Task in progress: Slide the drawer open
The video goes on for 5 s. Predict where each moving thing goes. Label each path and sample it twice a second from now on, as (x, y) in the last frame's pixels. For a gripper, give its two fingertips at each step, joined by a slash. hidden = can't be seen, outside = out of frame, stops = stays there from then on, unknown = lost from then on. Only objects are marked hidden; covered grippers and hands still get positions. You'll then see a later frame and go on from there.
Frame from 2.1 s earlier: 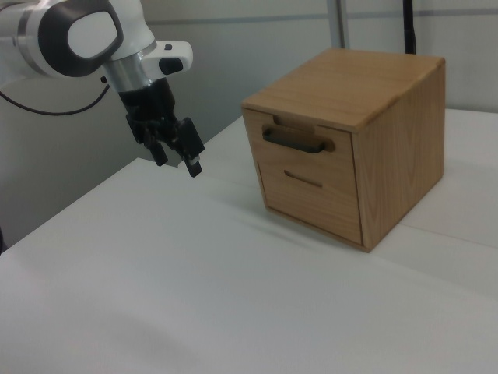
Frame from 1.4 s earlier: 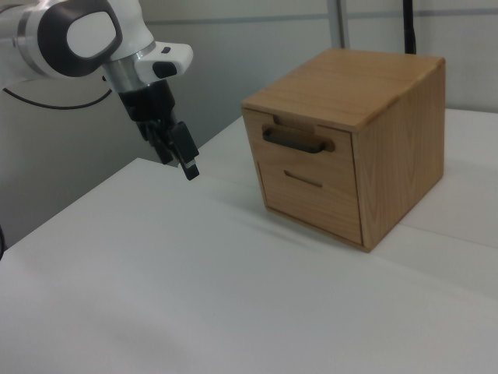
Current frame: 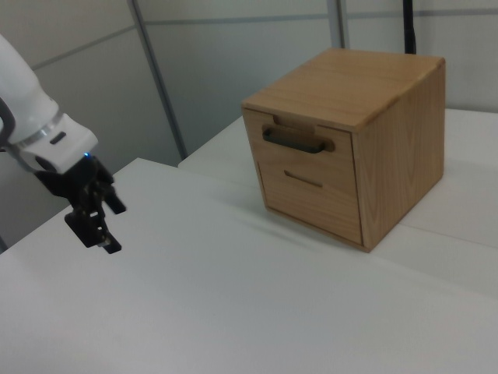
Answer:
wooden drawer with black handle: (300, 151) (300, 151) (300, 151) (300, 151) (300, 151) (300, 151) (299, 152) (297, 155) (294, 158) (284, 167) (274, 177)
gripper: (119, 251)/(124, 214) (153, 241)/(172, 200) (204, 206)/(217, 166) (252, 176)/(261, 138) (280, 168)/(285, 130) (288, 168)/(291, 139) (291, 151)/(291, 140) (291, 150)/(291, 141) (281, 159)/(282, 150) (269, 194)/(272, 186) (249, 208)/(253, 201)

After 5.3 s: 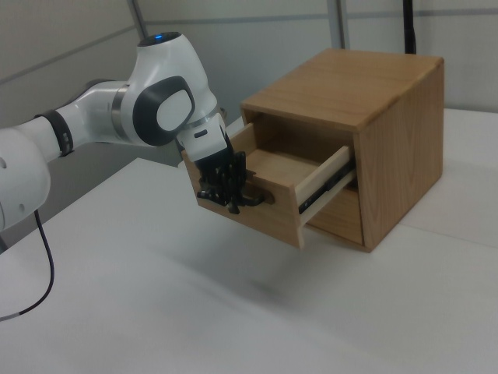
gripper: (240, 214)/(245, 207) (233, 220)/(245, 205) (231, 198)/(251, 165) (220, 174)/(232, 138) (202, 176)/(203, 146) (184, 191)/(166, 174) (195, 191)/(166, 180) (196, 190)/(165, 181) (202, 190)/(168, 183) stops

